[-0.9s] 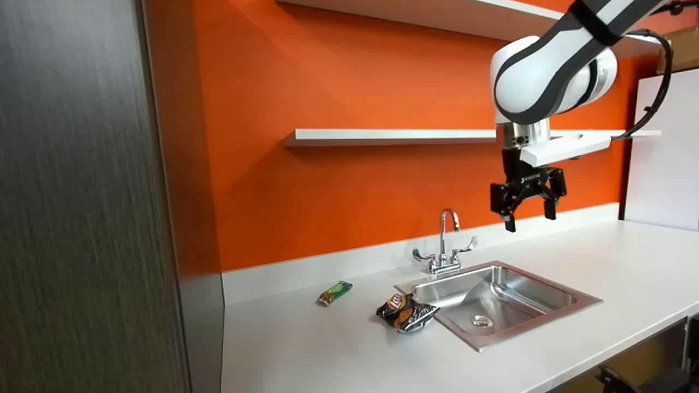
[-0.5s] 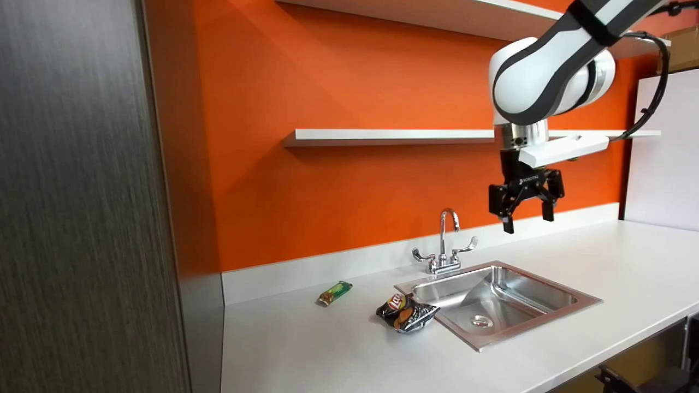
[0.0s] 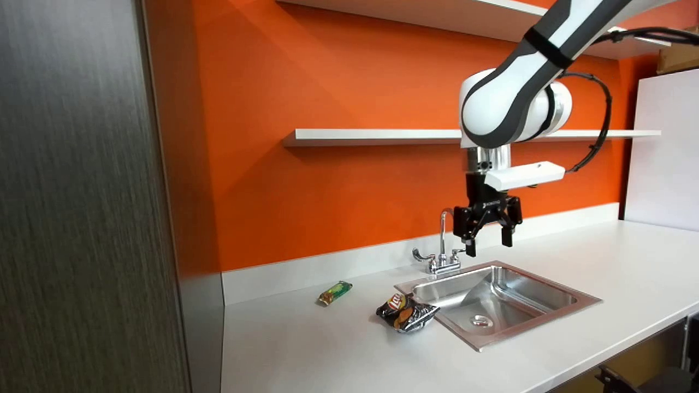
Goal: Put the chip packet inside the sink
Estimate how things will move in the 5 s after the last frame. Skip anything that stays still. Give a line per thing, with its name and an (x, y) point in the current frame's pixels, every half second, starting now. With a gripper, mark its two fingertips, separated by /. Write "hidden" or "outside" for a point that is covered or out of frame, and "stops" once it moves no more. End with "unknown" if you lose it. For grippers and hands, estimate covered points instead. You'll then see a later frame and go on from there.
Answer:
black chip packet: (406, 313) (406, 313) (406, 313) (406, 313) (406, 313) (408, 314) (411, 314) (414, 313) (415, 299) (416, 285) (425, 274)
gripper: (505, 245)/(474, 255) (467, 260)/(438, 270) (443, 275)/(417, 284) (432, 284)/(406, 293) (426, 291)/(400, 301) (426, 298)/(400, 308) (422, 305)/(403, 312) (415, 309)/(413, 310) (414, 305)/(414, 305) (415, 286)/(414, 287) (419, 269)/(419, 269)

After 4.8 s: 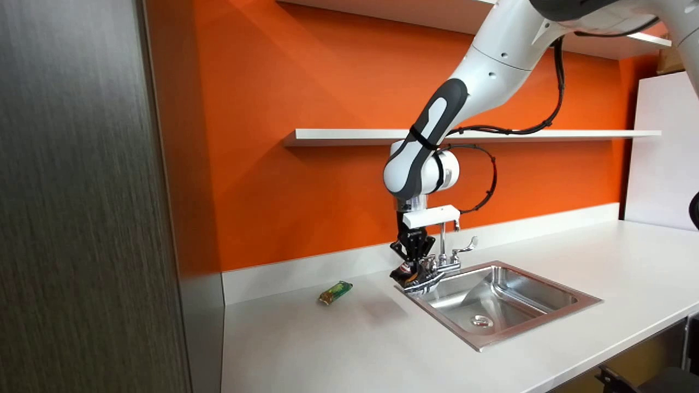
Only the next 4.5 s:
black chip packet: (416, 276) (439, 270) (461, 264) (470, 284) (478, 304) (482, 315) (483, 321) stops
gripper: (415, 274)/(415, 274) (432, 265)/(431, 265) (460, 261)/(460, 261) (474, 278)/(473, 278) (479, 300)/(478, 300) (483, 317)/(483, 317) (485, 322)/(484, 322) (490, 319)/(477, 322) (492, 300)/(465, 304) (493, 295)/(465, 301)

